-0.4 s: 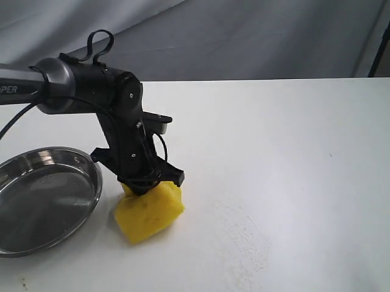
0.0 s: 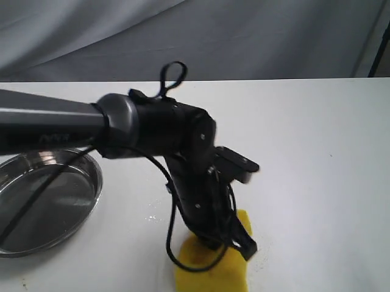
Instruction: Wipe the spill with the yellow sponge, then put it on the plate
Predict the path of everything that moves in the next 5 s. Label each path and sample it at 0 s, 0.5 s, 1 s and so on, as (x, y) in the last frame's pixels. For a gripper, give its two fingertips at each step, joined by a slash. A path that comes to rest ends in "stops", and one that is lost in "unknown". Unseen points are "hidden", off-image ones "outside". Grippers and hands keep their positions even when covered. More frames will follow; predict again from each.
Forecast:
yellow sponge: (215, 260) (149, 217) (83, 173) (31, 146) (38, 181) (43, 203) stops
robot's left gripper: (220, 254)/(220, 255) outside (114, 134)/(115, 134) (14, 135)/(15, 135) (31, 173)/(32, 173) (23, 188)/(50, 191) (8, 169)/(33, 172) outside outside outside outside

